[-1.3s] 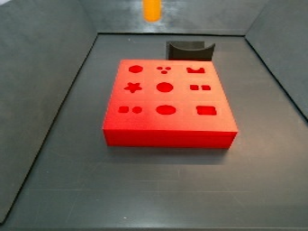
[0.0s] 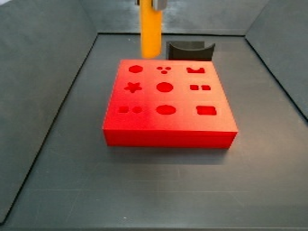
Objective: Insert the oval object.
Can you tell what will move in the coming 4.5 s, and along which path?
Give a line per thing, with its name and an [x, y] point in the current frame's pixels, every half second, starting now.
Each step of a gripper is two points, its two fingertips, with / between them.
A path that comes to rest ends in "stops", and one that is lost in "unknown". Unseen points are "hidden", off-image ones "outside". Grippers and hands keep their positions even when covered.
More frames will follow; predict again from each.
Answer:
orange oval peg: [151, 26] [151, 41] [154, 48] [170, 65] [176, 77] [170, 81] [168, 83] [167, 86] [172, 91] [161, 103]
gripper: [160, 9]/[140, 4] [157, 36]/[144, 28] [157, 45]/[152, 35] [170, 74]/[167, 62] [178, 75]/[178, 63] [167, 77]/[171, 66] [165, 82]/[169, 71] [166, 85]/[168, 73] [172, 91]/[172, 79] [160, 102]/[162, 89]

